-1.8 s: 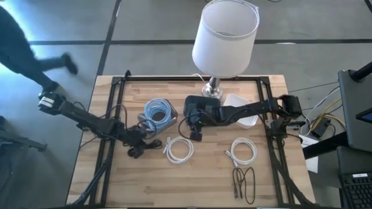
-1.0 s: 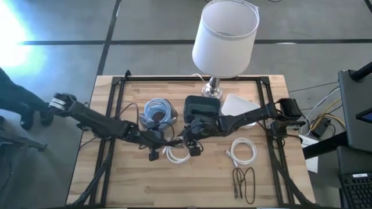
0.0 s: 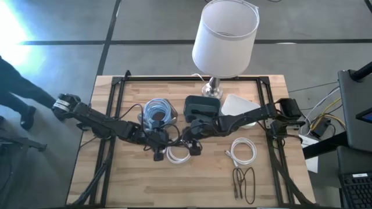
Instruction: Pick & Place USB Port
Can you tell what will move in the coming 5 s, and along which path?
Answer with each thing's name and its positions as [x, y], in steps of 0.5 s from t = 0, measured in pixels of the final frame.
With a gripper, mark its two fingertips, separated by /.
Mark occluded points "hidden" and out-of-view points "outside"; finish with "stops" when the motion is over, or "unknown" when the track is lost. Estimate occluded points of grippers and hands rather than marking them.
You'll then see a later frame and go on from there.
black cable with red tie: [177, 144] [178, 143] [192, 117] [201, 108] [196, 107] stops
coiled white cable: [242, 152] [242, 152] [242, 152] [242, 152] [242, 152] [242, 152] [242, 152] [242, 152] [242, 151] [241, 151] [229, 151]
robot's left gripper: [173, 142]/[173, 143] [173, 133]/[173, 139] stops
robot's right gripper: [180, 138]/[180, 138] [186, 138]/[186, 138] [207, 114]/[207, 114] [208, 110]/[208, 110] [206, 108]/[207, 106] [205, 108]/[207, 104] [212, 121]/[213, 117] [226, 148]/[228, 144] [230, 158]/[233, 155] [229, 158]/[232, 155] [225, 160]/[226, 159]

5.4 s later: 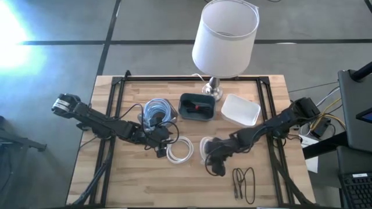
coiled white cable: [213, 151] [227, 126] [241, 102] [243, 102] [244, 103] [243, 105] [242, 108] stops
robot's right gripper: [208, 164]/[208, 163] [209, 129]/[210, 127] [230, 105]/[232, 104] [231, 103]/[232, 102] [232, 104]/[234, 103] [231, 104]/[234, 103] [229, 105]/[234, 103] [218, 106]/[223, 103] [208, 121]/[211, 117] [205, 132]/[208, 128] [201, 135]/[204, 130]

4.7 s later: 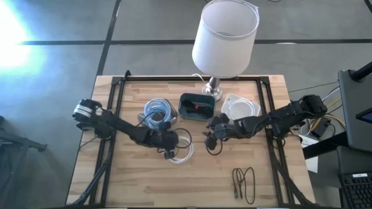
coiled white cable: [179, 150] [180, 149] [183, 148] [187, 146] [187, 146] [189, 145] [191, 144] [204, 135] [218, 120] [232, 111] [241, 107]
robot's left gripper: [178, 137]/[179, 142] [179, 136]/[179, 140] [184, 135]/[185, 136] [189, 134]/[189, 134] stops
robot's right gripper: [203, 133]/[206, 128] [201, 136]/[204, 131] [195, 140]/[197, 135] [192, 142]/[194, 137] [196, 139]/[198, 135] [198, 137]/[198, 136] [199, 136]/[199, 136] [211, 130]/[211, 129] [227, 117]/[227, 117] [246, 108]/[246, 108] [254, 106]/[254, 106]

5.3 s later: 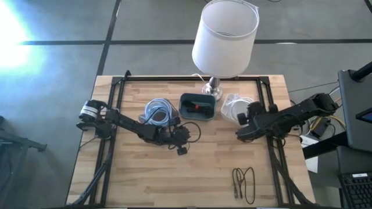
thin black USB cable: [244, 184] [244, 184] [244, 184] [244, 184] [244, 185] [244, 186] [244, 184] [234, 175] [221, 154] [206, 116] [200, 102]
robot's left gripper: [190, 132]/[191, 135] [190, 132]/[191, 135] [190, 132]/[191, 135] [190, 132]/[191, 135] [191, 132]/[191, 135] [191, 132]/[192, 135] [191, 132]/[192, 135] [192, 132]/[192, 135] [186, 124]/[186, 127] [180, 121]/[180, 123] [178, 121]/[178, 123]
robot's right gripper: [253, 107]/[255, 107] [245, 112]/[249, 110] [234, 143]/[237, 141] [241, 171]/[245, 169] [238, 176]/[242, 173] [238, 177]/[242, 174] [237, 176]/[239, 174] [231, 168]/[231, 168] [206, 150]/[206, 149] [193, 111]/[193, 111] [197, 103]/[197, 102]

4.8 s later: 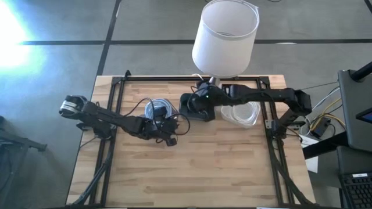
thin black USB cable: [201, 101] [199, 104] [199, 105] [197, 107] stops
robot's left gripper: [178, 121]/[179, 123] [178, 121]/[178, 123] [178, 121]/[178, 123] [178, 121]/[178, 123] [169, 115]/[170, 117] [154, 117]/[154, 119] [147, 118]/[147, 120] stops
robot's right gripper: [195, 103]/[195, 102] [196, 105]/[195, 104] [195, 106]/[195, 104] [192, 110]/[192, 105] [211, 122]/[210, 119] [223, 123]/[223, 121] [233, 123]/[233, 121] [238, 128]/[238, 126] [245, 128]/[244, 126] [243, 134]/[242, 132] [243, 135]/[242, 133]

